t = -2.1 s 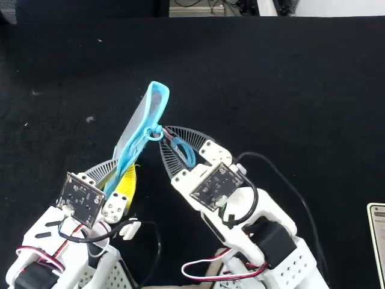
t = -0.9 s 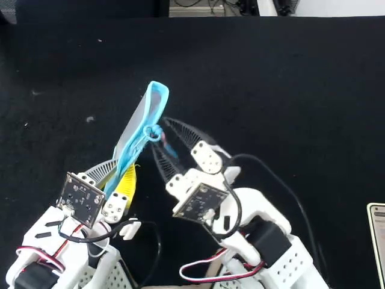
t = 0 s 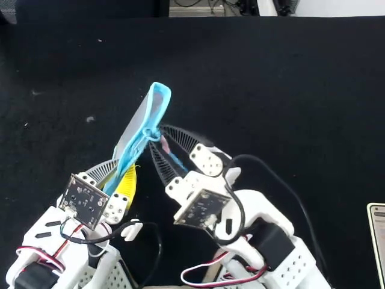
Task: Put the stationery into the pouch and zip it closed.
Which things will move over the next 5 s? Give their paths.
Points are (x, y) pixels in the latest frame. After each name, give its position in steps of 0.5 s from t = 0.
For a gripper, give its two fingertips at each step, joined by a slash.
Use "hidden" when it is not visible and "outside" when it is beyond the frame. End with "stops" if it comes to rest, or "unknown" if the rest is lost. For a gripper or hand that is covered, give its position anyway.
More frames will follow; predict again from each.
translucent pouch with blue zipper: (136, 138) (136, 138) (138, 138) (137, 137) (139, 137) (140, 137) (140, 137) (140, 137) (104, 122) (43, 96) (87, 104)
left gripper: (125, 159)/(134, 162) (125, 159)/(134, 162) (126, 159)/(136, 163) (128, 156)/(136, 160) (128, 156)/(137, 161) (129, 157)/(137, 161) (128, 158)/(136, 162) (127, 159)/(136, 163) (93, 139)/(103, 141) (37, 105)/(48, 105) (93, 70)/(102, 72)
right gripper: (149, 139)/(159, 125) (152, 135)/(158, 128) (160, 124)/(166, 117) (162, 100)/(168, 92) (171, 84)/(177, 77) (181, 67)/(186, 62) (177, 91)/(191, 77) (172, 115)/(196, 92) (187, 129)/(206, 111) (215, 136)/(221, 131) (215, 138)/(220, 133)

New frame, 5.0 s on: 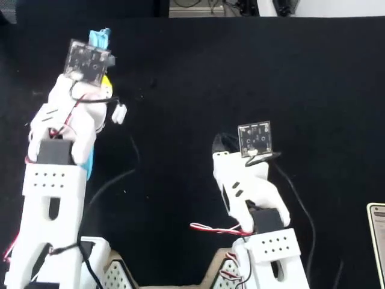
translucent pouch with blue zipper: (87, 104) (119, 117) (142, 137) (146, 143) stops
left gripper: (93, 70)/(102, 72) (148, 99)/(156, 102) (163, 120)/(182, 127) (134, 138)/(156, 146) (99, 167)/(112, 170) (105, 184)/(112, 187) (95, 188)/(103, 191) (95, 188)/(102, 191) (97, 189)/(104, 191) stops
right gripper: (215, 138)/(220, 133) (215, 138)/(220, 133) (215, 138)/(220, 133) (207, 140)/(212, 136) (194, 144)/(199, 140) (229, 182)/(235, 180) (229, 192)/(235, 190) (229, 194)/(235, 191) (232, 194)/(238, 192) (247, 196)/(253, 195) (253, 196)/(259, 195)

